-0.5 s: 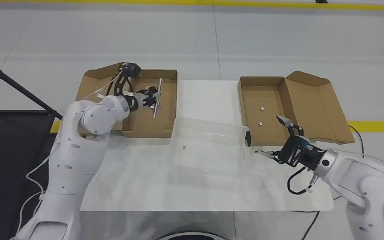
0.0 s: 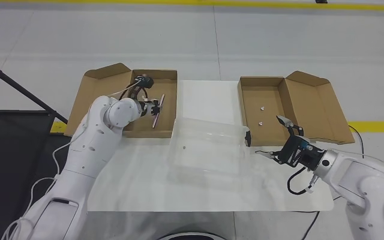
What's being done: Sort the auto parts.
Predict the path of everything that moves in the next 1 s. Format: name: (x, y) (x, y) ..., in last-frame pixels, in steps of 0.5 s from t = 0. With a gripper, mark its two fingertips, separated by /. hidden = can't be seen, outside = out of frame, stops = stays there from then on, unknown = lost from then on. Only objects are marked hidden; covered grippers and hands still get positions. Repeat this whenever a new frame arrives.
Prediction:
robot's left gripper: (159, 106)/(160, 106) (154, 105)/(171, 110) (146, 92)/(173, 102)
robot's right gripper: (255, 153)/(279, 113) (255, 153)/(279, 113) (259, 141)/(289, 107)

